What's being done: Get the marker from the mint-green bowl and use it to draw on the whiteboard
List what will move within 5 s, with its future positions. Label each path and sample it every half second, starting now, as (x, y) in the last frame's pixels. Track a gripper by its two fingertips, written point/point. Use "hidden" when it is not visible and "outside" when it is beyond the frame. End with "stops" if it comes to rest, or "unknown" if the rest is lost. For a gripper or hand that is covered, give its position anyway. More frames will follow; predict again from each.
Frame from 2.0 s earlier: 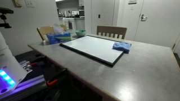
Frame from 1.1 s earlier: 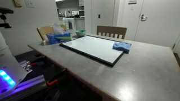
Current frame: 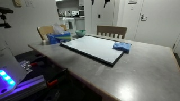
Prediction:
gripper: (105, 7)/(94, 5) (103, 8)/(93, 5) (97, 15)/(88, 12) (94, 20)/(86, 18) (93, 21)/(85, 19) (92, 24)/(84, 22) (91, 29)/(84, 29) (89, 30)/(83, 30) (88, 30)/(82, 30) (87, 30)/(80, 30) (87, 30)/(80, 30)

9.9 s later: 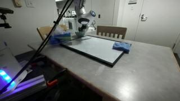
white marker with green cap: (80, 33) (80, 33) (80, 33) (80, 33) (81, 33) (81, 33) (81, 32) (81, 29) (83, 26) (84, 23) (86, 23)
gripper: (84, 31)/(80, 32) (84, 31)/(80, 32) (84, 31)/(80, 32) (83, 32)/(80, 32) (82, 33)/(80, 33) (82, 33)/(81, 33) (82, 32)/(81, 32) (82, 29)/(81, 29) (83, 25)/(81, 25) (85, 22)/(83, 23) (86, 23)/(84, 23)

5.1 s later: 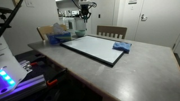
white marker with green cap: (86, 23) (91, 24) (91, 24) (91, 25) (90, 26) (88, 28) (89, 30) (89, 30) (88, 30) (88, 31) (88, 33)
gripper: (87, 23)/(85, 23) (92, 23)/(90, 23) (93, 23)/(91, 23) (92, 24)/(90, 24) (90, 24)/(88, 24) (89, 25)/(87, 25) (90, 30)/(88, 30) (90, 29)/(89, 29) (88, 29)/(87, 29) (88, 31)/(87, 30) (88, 33)/(87, 32)

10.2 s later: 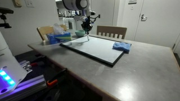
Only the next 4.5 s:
white marker with green cap: (87, 35) (88, 35) (91, 35) (90, 34) (91, 34) (92, 33) (94, 32) (96, 33) (96, 34) (96, 34)
gripper: (88, 34)/(87, 34) (88, 34)/(87, 34) (91, 34)/(90, 34) (91, 34)/(89, 33) (91, 34)/(90, 33) (92, 32)/(91, 32) (94, 29)/(93, 29) (97, 32)/(95, 32) stops

